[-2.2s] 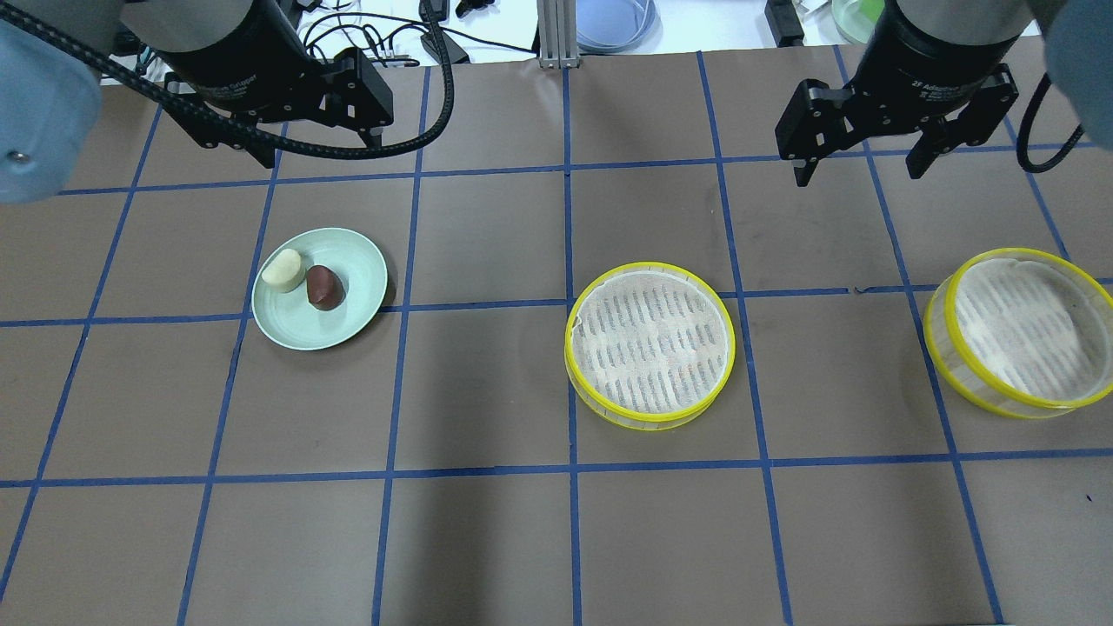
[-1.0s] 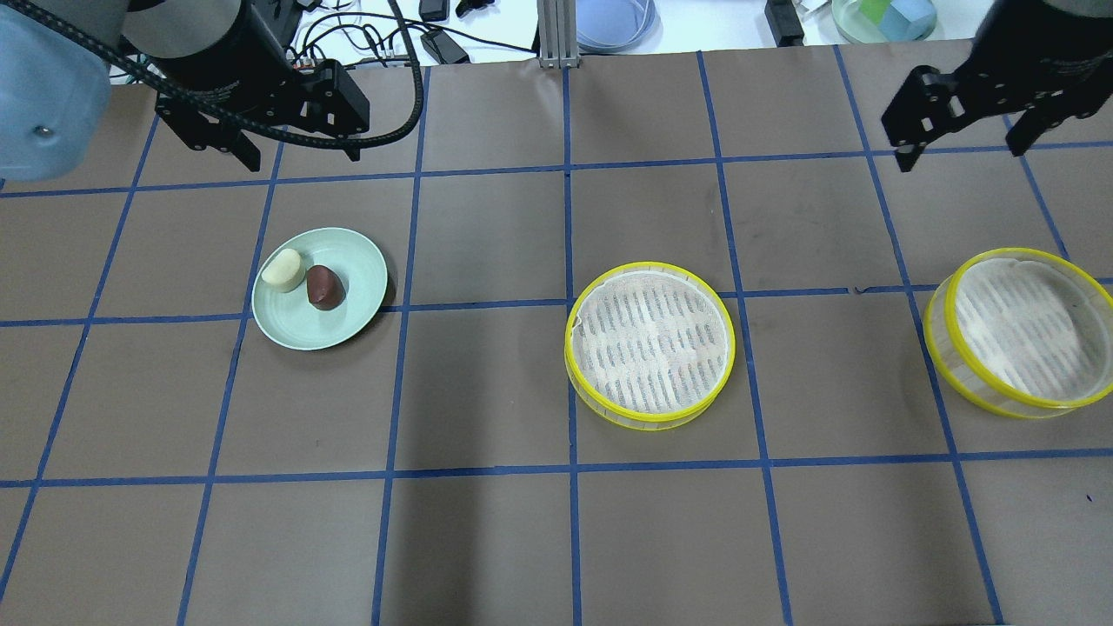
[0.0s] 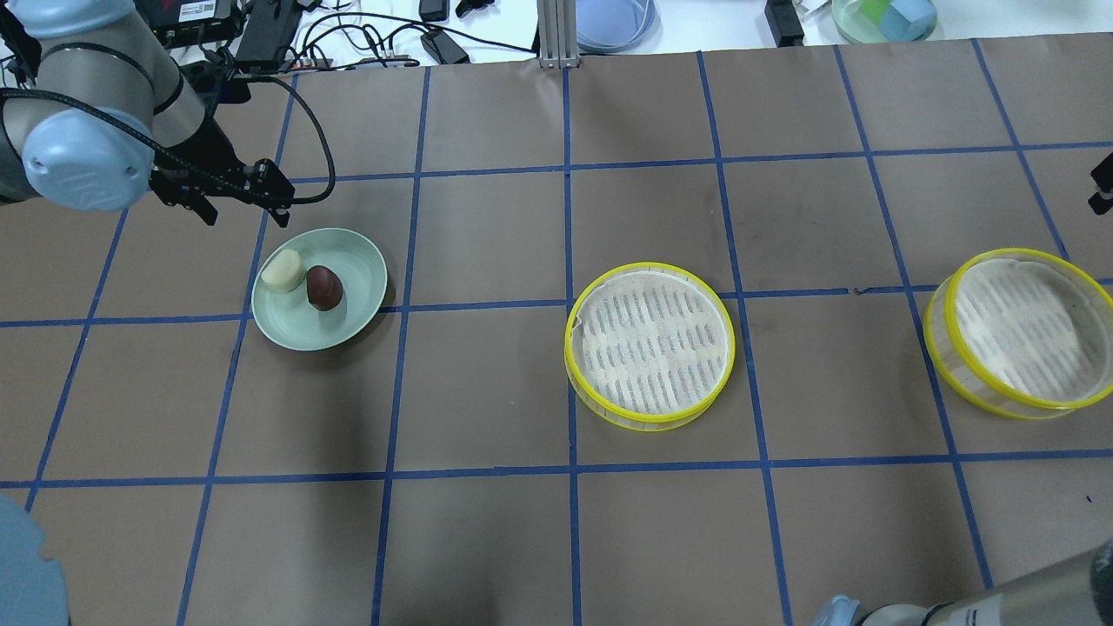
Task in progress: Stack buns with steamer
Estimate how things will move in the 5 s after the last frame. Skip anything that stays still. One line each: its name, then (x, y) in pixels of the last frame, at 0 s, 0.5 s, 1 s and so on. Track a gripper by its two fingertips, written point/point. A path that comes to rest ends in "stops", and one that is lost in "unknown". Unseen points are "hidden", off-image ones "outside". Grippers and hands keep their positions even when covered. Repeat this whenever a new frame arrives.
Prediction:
white bun: (282, 270) (282, 270) (282, 270) (281, 272) (279, 273) (277, 267) (320, 250) (486, 276) (542, 305) (576, 335) (606, 366)
yellow-rimmed steamer tray: (1021, 332) (1021, 332) (1021, 332) (1027, 326) (1034, 309) (1037, 284) (1004, 259) (988, 257) (989, 273) (992, 291) (990, 308)
robot's left gripper: (225, 226)/(289, 227) (246, 250)/(305, 250) (247, 261)/(304, 260) (255, 268)/(306, 267) (280, 280)/(295, 280) (280, 264)/(286, 264) (343, 246)/(349, 246) (485, 271)/(491, 269) (597, 303)/(602, 300) (627, 330)/(638, 325) (606, 328)/(661, 303)
robot's right gripper: (1066, 218)/outside (1033, 287)/(1088, 279) (1041, 315)/(1078, 309) (1071, 318)/(1076, 317) (1100, 300)/(1106, 299) (1111, 258)/outside (1081, 234)/(1088, 232) (1070, 233)/(1077, 231) (1072, 240)/(1079, 238) (1078, 268)/(1084, 266) (1069, 279)/(1076, 277)

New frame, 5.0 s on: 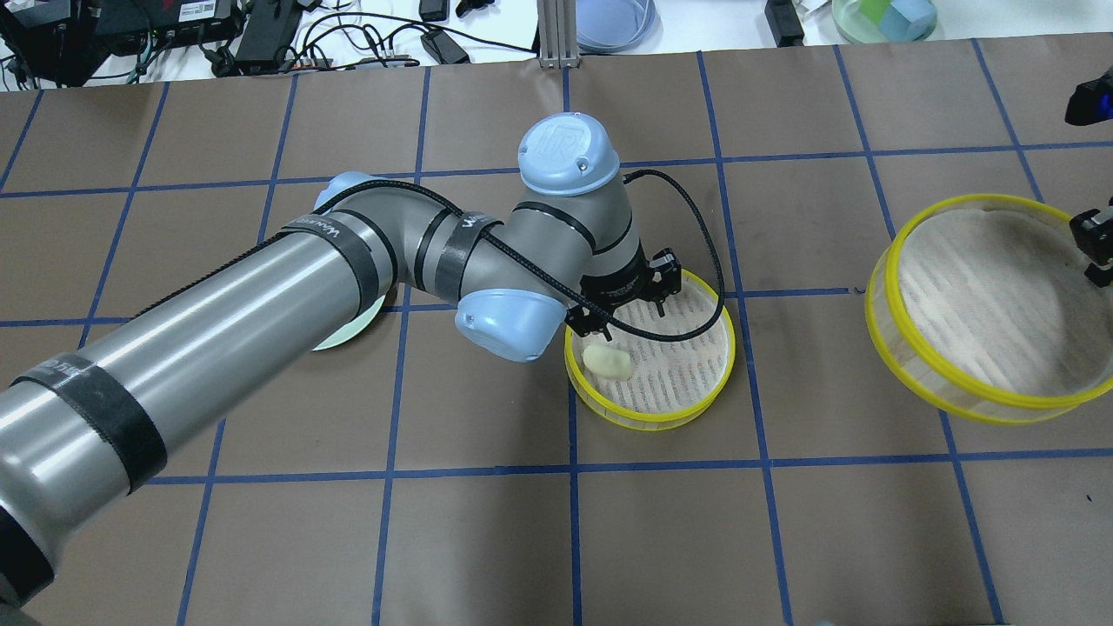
brown bun: hidden hidden (323, 287) (323, 287) (323, 287) (323, 287) (323, 287) (319, 268) (367, 248) (476, 246) (565, 280)
yellow-rimmed steamer tray: (995, 308) (893, 298) (771, 284) (669, 310) (659, 320) (657, 322) stops
robot's left gripper: (608, 330)/(660, 306) (526, 278)/(593, 262) (354, 243)/(420, 239) (285, 260)/(346, 255) (293, 265)/(351, 260) (303, 279)/(358, 274) (321, 284)/(336, 283) (320, 264)/(327, 263) (358, 234)/(365, 234) (480, 234)/(487, 233) (584, 274)/(591, 271)
robot's right gripper: (1072, 280)/(1079, 278) (970, 272)/(977, 270) (811, 273)/(818, 272) (738, 297)/(744, 295) (725, 308)/(731, 307) (724, 312)/(730, 310) (722, 313)/(728, 312) (718, 316)/(724, 314) (715, 316)/(725, 314) (706, 272)/(770, 258) (759, 179)/(847, 165)

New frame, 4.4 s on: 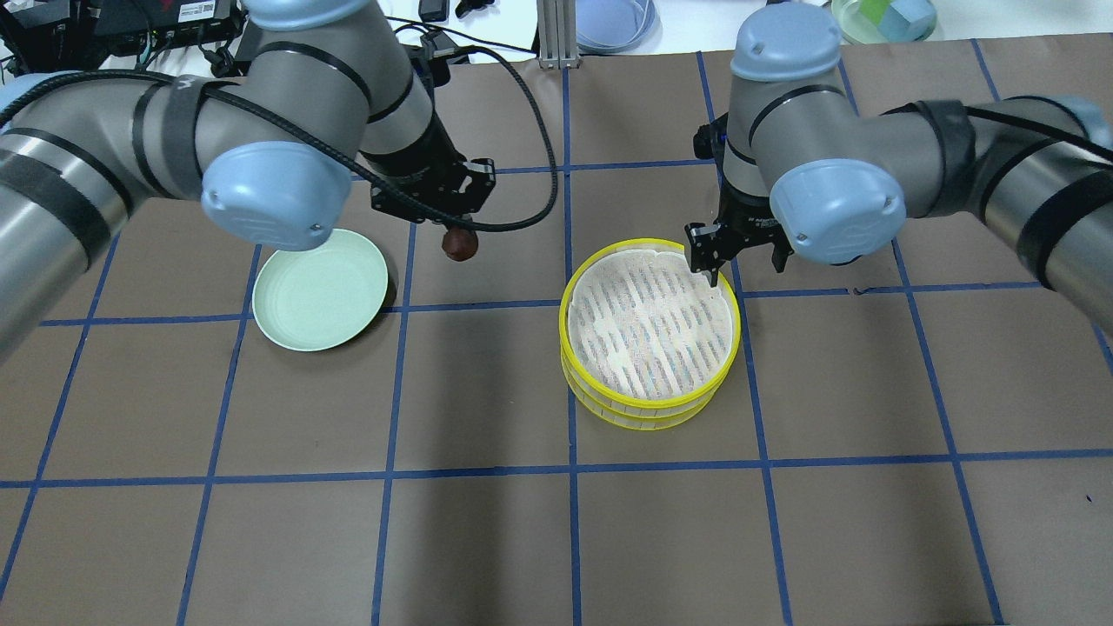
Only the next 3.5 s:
brown bun: (459, 240) (548, 273) (630, 304) stops
robot's left gripper: (456, 228)/(463, 226) (567, 265)/(574, 263) (624, 298)/(632, 295) (607, 301)/(660, 283) (538, 255)/(613, 237) (383, 200)/(465, 188) (261, 161)/(355, 150) (243, 172)/(339, 162)
robot's right gripper: (706, 290)/(756, 278) (747, 195)/(832, 181) (782, 147)/(878, 135) (779, 160)/(878, 158) (777, 176)/(876, 175) (767, 176)/(865, 177) stops

